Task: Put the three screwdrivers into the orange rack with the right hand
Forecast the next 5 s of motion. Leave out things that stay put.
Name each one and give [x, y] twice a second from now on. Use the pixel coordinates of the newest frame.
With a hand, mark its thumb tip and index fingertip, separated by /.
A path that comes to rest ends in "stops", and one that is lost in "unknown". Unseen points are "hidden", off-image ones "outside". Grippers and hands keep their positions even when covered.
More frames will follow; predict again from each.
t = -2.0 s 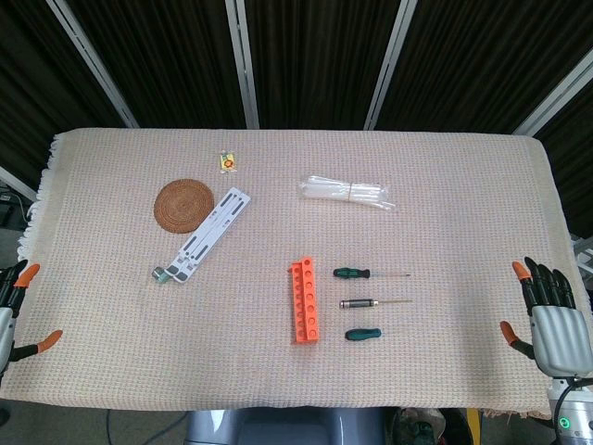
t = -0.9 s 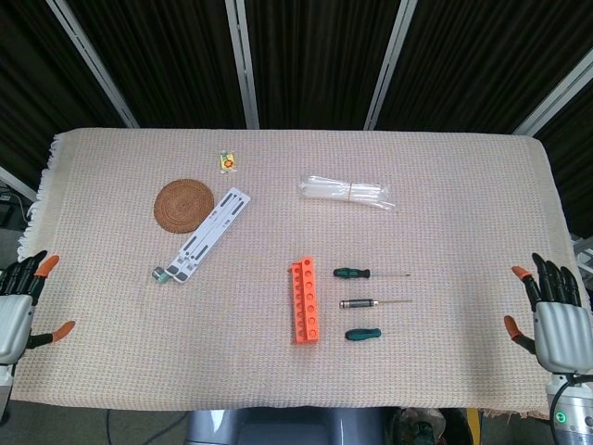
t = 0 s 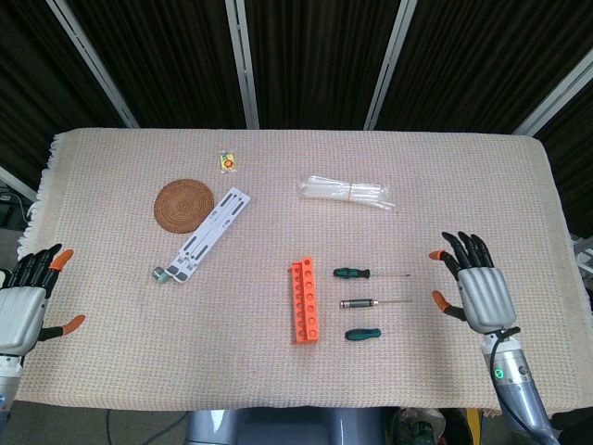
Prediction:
green and black screwdriver: [361, 273] [361, 273] [361, 273] [361, 273] [361, 273] [360, 273] [353, 273] [341, 277] [329, 299] [317, 312] [313, 310]
right robot hand: [434, 292]/[430, 256] [384, 285]/[367, 252] [359, 280]/[341, 254] [350, 278]/[338, 261] [348, 279]/[339, 265] [347, 279]/[339, 265] [343, 276]/[336, 261] [339, 281]/[334, 263] [331, 304]/[323, 285] [321, 318]/[311, 299] [316, 318]/[306, 299]

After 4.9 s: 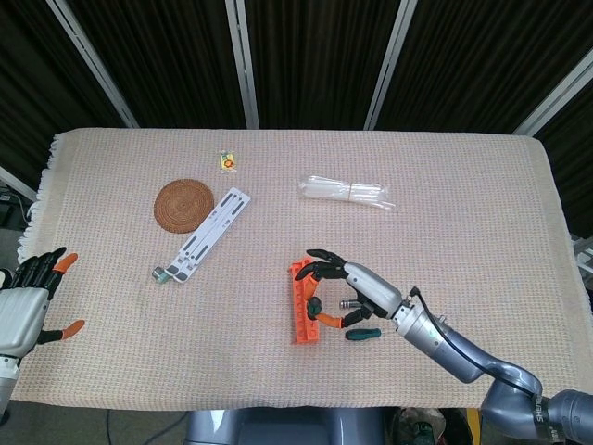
green and black screwdriver: [313, 309] [311, 317] [313, 318] [313, 319] [313, 323] [312, 327] stops
right robot hand: [317, 316]/[307, 298] [314, 324]/[305, 307] [316, 325]/[306, 308] [316, 326]/[307, 309] [315, 330]/[307, 313] [314, 334]/[306, 318] [313, 337]/[304, 321] [313, 339]/[302, 317] [317, 339]/[299, 295] [339, 320]/[322, 266] [367, 289]/[357, 270]

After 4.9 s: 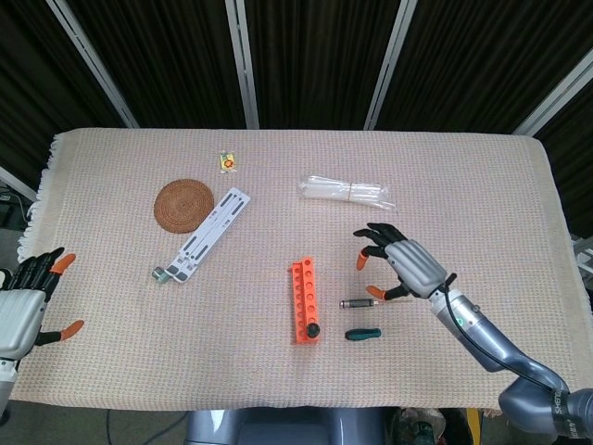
silver and black screwdriver: [366, 303] [366, 303] [366, 303] [366, 303] [366, 303] [366, 303] [365, 299] [363, 293] [356, 289] [340, 286] [329, 286]
left robot hand: [82, 322]/[75, 255] [77, 320]/[66, 254] [72, 319]/[59, 254] [71, 320]/[59, 254] [71, 319]/[59, 254] [72, 320]/[60, 255] [72, 320]/[61, 256] [72, 321]/[60, 256] [72, 321]/[60, 256] stops
right robot hand: [368, 288]/[359, 269] [365, 294]/[351, 274] [361, 300]/[344, 280] [352, 307]/[338, 291] [351, 311]/[341, 299] [349, 311]/[340, 300] [348, 309]/[340, 299] [347, 306]/[340, 296] [341, 299]/[336, 289] [333, 290]/[332, 278] [331, 289]/[332, 275]

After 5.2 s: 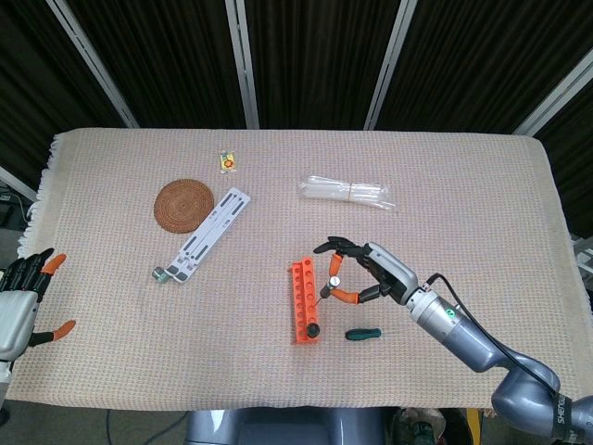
silver and black screwdriver: [328, 288] [330, 299] [325, 294] [322, 293] [315, 295] [313, 293] [318, 290] [319, 290] [322, 293] [322, 295] [320, 298]
right robot hand: [332, 291]/[332, 275] [334, 302]/[332, 286] [327, 297]/[326, 282] [323, 296]/[322, 281] [317, 298]/[315, 283] [315, 296]/[313, 280] [318, 293]/[318, 278] [320, 294]/[320, 279] [323, 297]/[322, 282] [323, 299]/[322, 286] [321, 302]/[320, 287]

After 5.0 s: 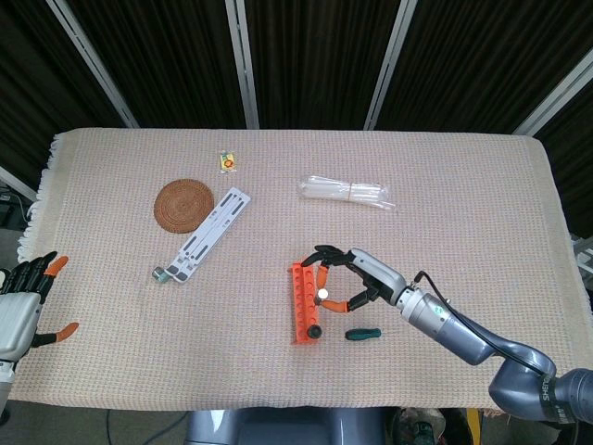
silver and black screwdriver: [320, 298] [316, 300] [316, 303] [313, 304] stops
left robot hand: [78, 324]/[68, 258] [78, 324]/[67, 258] [78, 325]/[67, 259] [78, 325]/[68, 260] [78, 325]/[68, 260] [78, 325]/[68, 260] [76, 325]/[65, 259] [74, 318]/[61, 251] [71, 312]/[57, 244] stops
right robot hand: [321, 302]/[320, 287] [316, 305]/[315, 290] [317, 309]/[315, 294] [312, 310]/[311, 296] [309, 310]/[307, 296] [309, 313]/[303, 296] [317, 308]/[302, 269] [361, 280]/[354, 261] [396, 298]/[385, 280] [397, 326]/[384, 299] [387, 336]/[372, 310]

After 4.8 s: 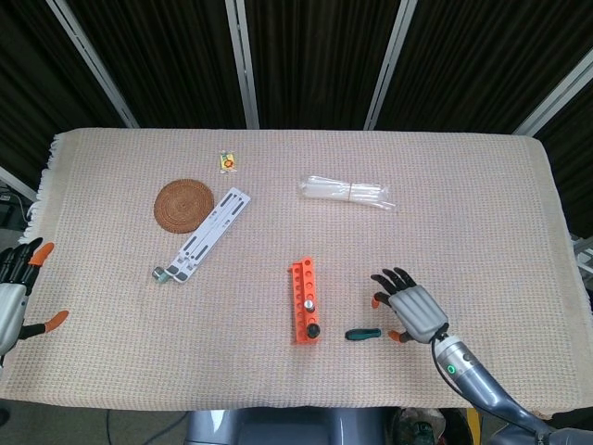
teal-handled screwdriver: [367, 334] [367, 334] [366, 334] [363, 334] [362, 334] [362, 334] [362, 333] [361, 332] [359, 325] [356, 303] [340, 280]
left robot hand: [68, 311]/[53, 244] [68, 313]/[54, 246] [69, 315]/[55, 248] [71, 315]/[57, 248] [72, 316]/[59, 249] [73, 316]/[61, 250] [73, 317]/[61, 251] [74, 318]/[63, 252] [75, 318]/[64, 252] [77, 319]/[67, 252] [80, 321]/[72, 254]
right robot hand: [389, 333]/[374, 307] [385, 340]/[369, 314] [378, 346]/[362, 322] [372, 347]/[355, 326] [367, 347]/[351, 325] [361, 346]/[347, 327] [358, 344]/[346, 328] [356, 342]/[346, 328] [353, 335]/[345, 322] [349, 313]/[343, 298] [337, 288]/[332, 270]

